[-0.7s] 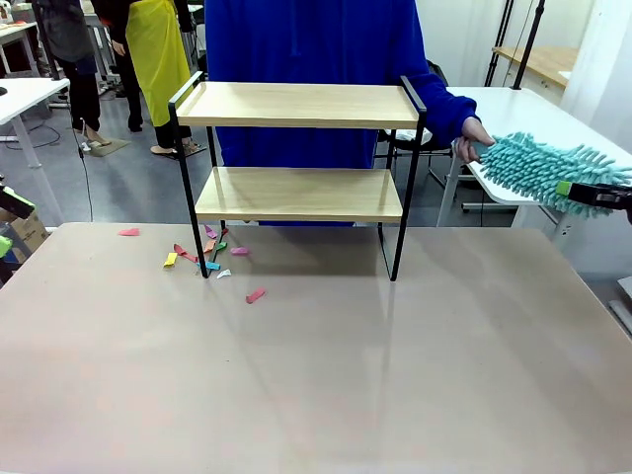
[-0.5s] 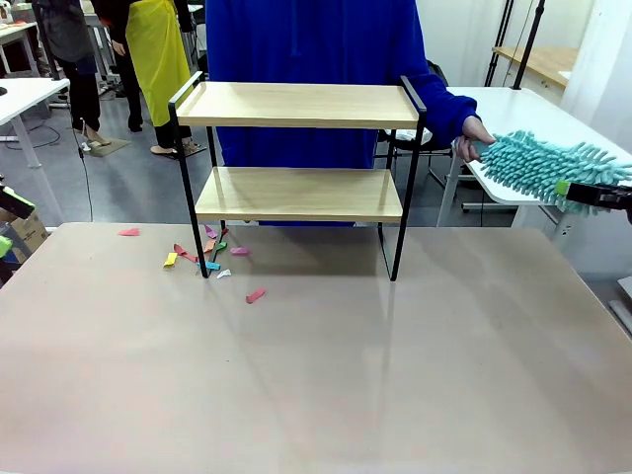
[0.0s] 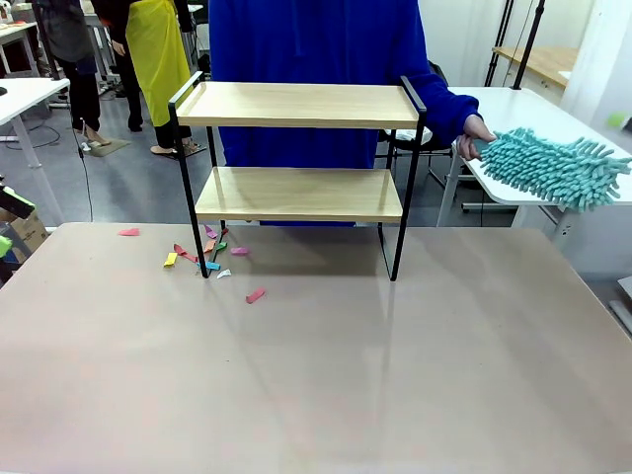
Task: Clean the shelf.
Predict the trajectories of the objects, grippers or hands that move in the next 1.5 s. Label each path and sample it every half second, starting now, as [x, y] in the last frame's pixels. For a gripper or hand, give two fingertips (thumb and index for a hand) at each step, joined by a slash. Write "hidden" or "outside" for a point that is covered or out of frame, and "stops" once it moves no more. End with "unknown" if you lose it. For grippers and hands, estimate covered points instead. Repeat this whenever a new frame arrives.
teal microfiber duster: [550, 168] [551, 168] [534, 171] [517, 175]
human hand: [495, 138]/[479, 157] [497, 139]/[480, 158] [483, 147]/[471, 163] [470, 155]/[462, 169]
robot's right gripper: [626, 146]/[595, 130] outside outside outside

